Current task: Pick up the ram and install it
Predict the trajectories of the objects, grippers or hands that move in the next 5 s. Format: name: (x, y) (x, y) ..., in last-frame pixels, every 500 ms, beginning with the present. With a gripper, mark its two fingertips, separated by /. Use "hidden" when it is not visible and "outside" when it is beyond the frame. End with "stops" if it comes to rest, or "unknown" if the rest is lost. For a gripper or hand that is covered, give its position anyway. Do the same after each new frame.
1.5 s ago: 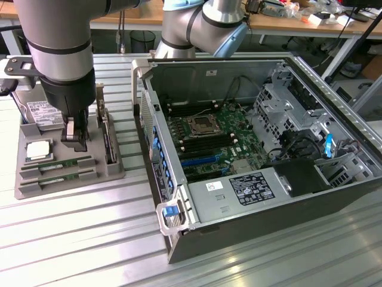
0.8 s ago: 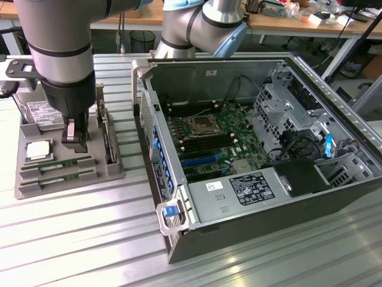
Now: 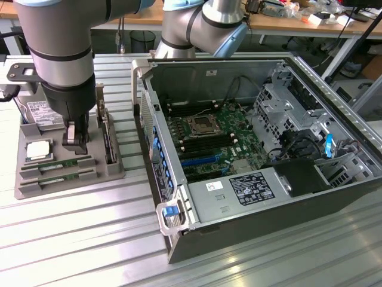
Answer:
gripper: (83, 142)/(82, 152) (80, 143)/(79, 154) (78, 145)/(78, 156) (77, 147)/(77, 157) (74, 150)/(75, 160) (72, 153)/(73, 164) (72, 155)/(72, 166) (69, 159)/(70, 170) (67, 164)/(67, 175) (64, 167)/(64, 178) (64, 169)/(64, 180)

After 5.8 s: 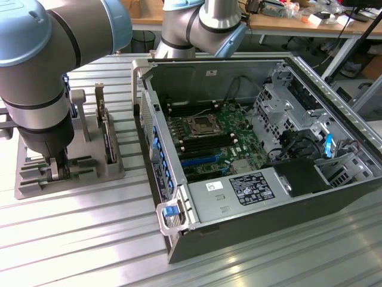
green RAM stick: (57, 179) (57, 179) (57, 178) (56, 177) (56, 175) (55, 174) (54, 172) (54, 171) (53, 170) (53, 169) (52, 167)
gripper: (64, 172)/(64, 178) (64, 175)/(64, 176) (64, 173)/(64, 174) (63, 173)/(63, 173) (62, 171)/(62, 172) (62, 170)/(62, 171) (61, 169)/(61, 170) (61, 168)/(61, 168) (60, 166)/(60, 167) (59, 165)/(60, 165) (59, 163)/(59, 164)

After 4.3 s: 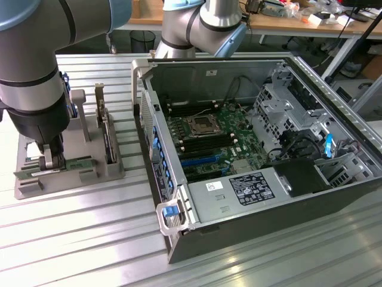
green RAM stick: (53, 169) (52, 168) (52, 166) (50, 164) (50, 162) (49, 161) (48, 159) (47, 158) (47, 157) stops
gripper: (60, 165)/(60, 166) (59, 163)/(59, 164) (58, 162)/(58, 163) (57, 160)/(57, 161) (56, 158)/(56, 159) (56, 156)/(56, 157) (55, 155)/(55, 155) (54, 153)/(55, 154) (54, 152)/(54, 153) stops

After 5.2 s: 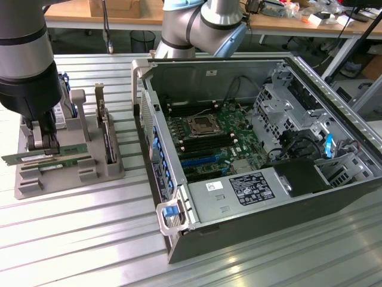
green RAM stick: (45, 154) (44, 153) (44, 152) (43, 151) (42, 149) (41, 148) (41, 146) (40, 144) (39, 142) (38, 140) (37, 139)
gripper: (53, 149)/(53, 150) (52, 148)/(52, 149) (52, 147)/(52, 148) (51, 146)/(51, 147) (51, 144)/(51, 145) (50, 143)/(50, 144) (49, 141)/(49, 142) (48, 139)/(48, 140) (47, 137)/(47, 138) (46, 135)/(46, 136) (45, 133)/(46, 134)

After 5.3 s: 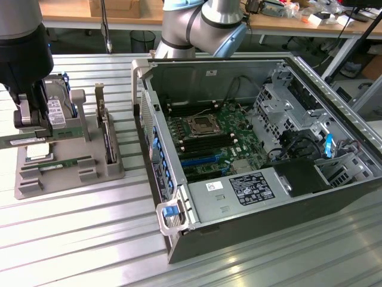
green RAM stick: (36, 138) (35, 135) (34, 132) (33, 130) (31, 127) (30, 124) (29, 122) (27, 119) (26, 116) (24, 113) (23, 110)
gripper: (45, 132)/(45, 133) (44, 129)/(44, 130) (43, 127)/(43, 128) (42, 125)/(42, 126) (40, 122)/(40, 123) (39, 119)/(39, 120) (38, 116)/(38, 117) (36, 113)/(36, 114) (35, 110)/(35, 111) (34, 107)/(34, 108) (33, 105)/(33, 106)

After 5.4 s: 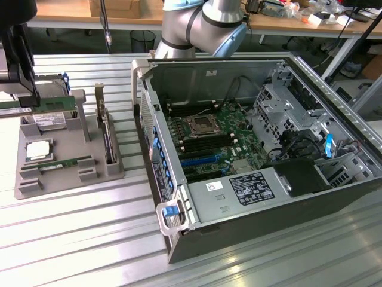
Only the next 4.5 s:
green RAM stick: (22, 108) (20, 105) (19, 102) (18, 100) (16, 96) (15, 93) (12, 88) (11, 84) (9, 80) (7, 77)
gripper: (32, 102)/(32, 103) (31, 99)/(31, 100) (29, 97)/(29, 98) (28, 94)/(28, 95) (27, 90)/(27, 91) (25, 86)/(25, 87) (23, 82)/(23, 83) (22, 79)/(21, 80) (19, 74)/(19, 75) (17, 69)/(17, 70)

